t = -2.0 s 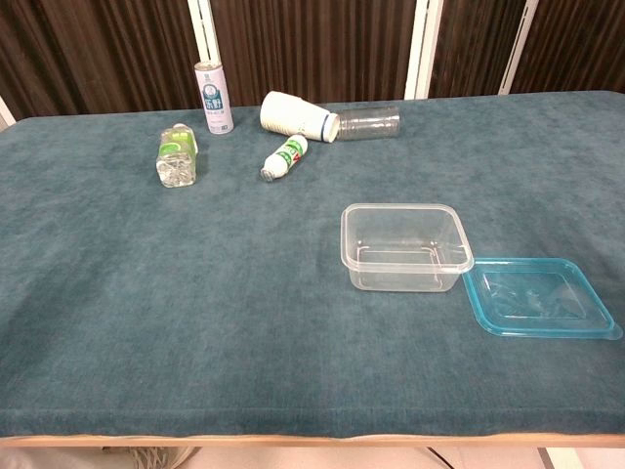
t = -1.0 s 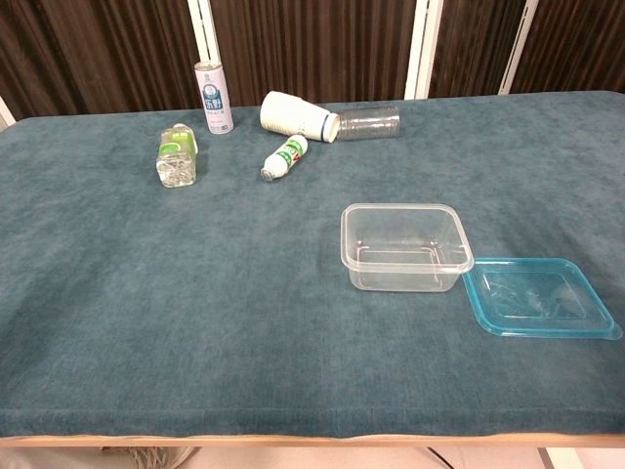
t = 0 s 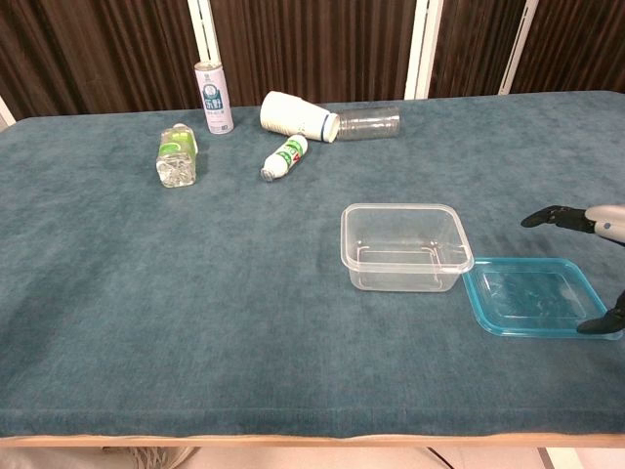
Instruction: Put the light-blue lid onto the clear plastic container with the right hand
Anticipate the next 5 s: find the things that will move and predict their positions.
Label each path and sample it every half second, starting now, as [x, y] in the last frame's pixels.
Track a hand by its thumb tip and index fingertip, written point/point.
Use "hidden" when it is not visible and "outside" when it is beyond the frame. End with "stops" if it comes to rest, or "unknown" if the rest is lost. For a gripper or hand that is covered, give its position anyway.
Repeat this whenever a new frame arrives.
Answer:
light-blue plastic lid: [537, 298] [536, 297] [538, 293] [549, 274] [540, 234] [472, 206] [399, 213] [395, 220] [393, 227] [398, 232] [406, 231]
right robot hand: [578, 329]/[522, 224] [559, 336]/[505, 234] [549, 339]/[498, 239] [559, 320]/[513, 225] [553, 286]/[508, 185] [484, 259]/[443, 156] [403, 262]/[376, 166] [397, 267]/[372, 165] [394, 272]/[371, 168] [398, 272]/[377, 171] [408, 271]/[385, 172]

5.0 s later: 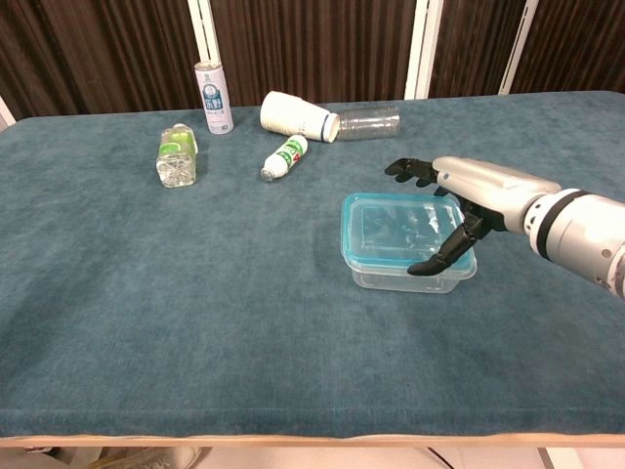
right robot hand: [408, 271]/[385, 172] [413, 270]/[390, 173] [420, 273]/[395, 176] [432, 278]/[403, 176] [433, 242]/[408, 169] [423, 208]/[405, 180] [415, 231]/[398, 206] [415, 240]/[398, 220] [419, 236]/[402, 221] [412, 223]/[392, 197] [377, 229]/[354, 201]

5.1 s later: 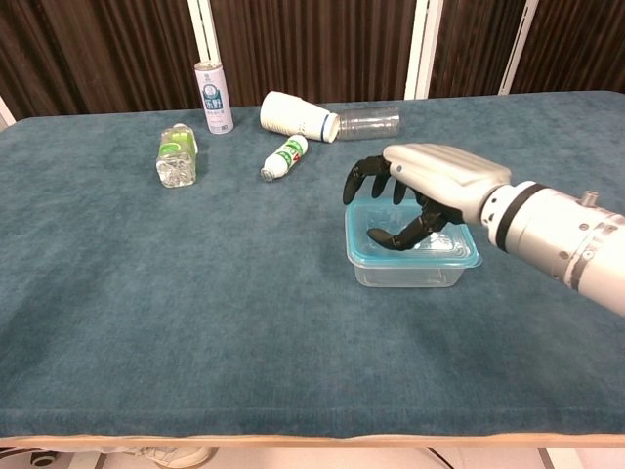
right robot hand: [368, 232]/[346, 203] [357, 234]/[338, 212] [367, 218]/[342, 216] [379, 237]/[354, 205] [388, 255]/[357, 218] [389, 285]/[353, 247] [389, 295]/[353, 257] [391, 296]/[355, 259] [394, 295]/[358, 259] [396, 293]/[360, 255] [395, 285]/[358, 247]

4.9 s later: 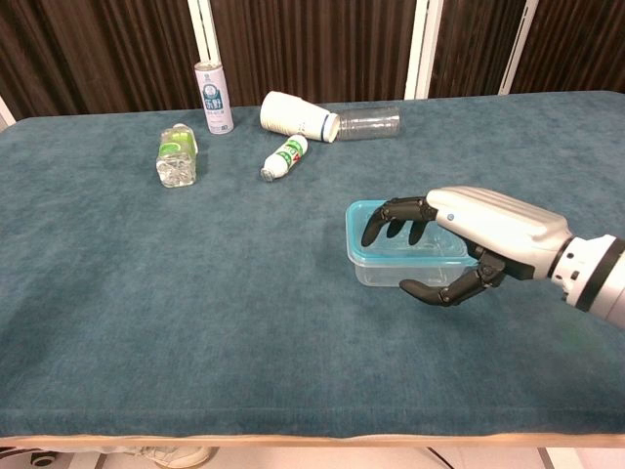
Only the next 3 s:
right robot hand: [400, 283]/[364, 245] [373, 293]/[335, 254] [364, 303]/[327, 265] [374, 299]/[338, 262] [394, 273]/[357, 230] [523, 266]/[474, 130] outside

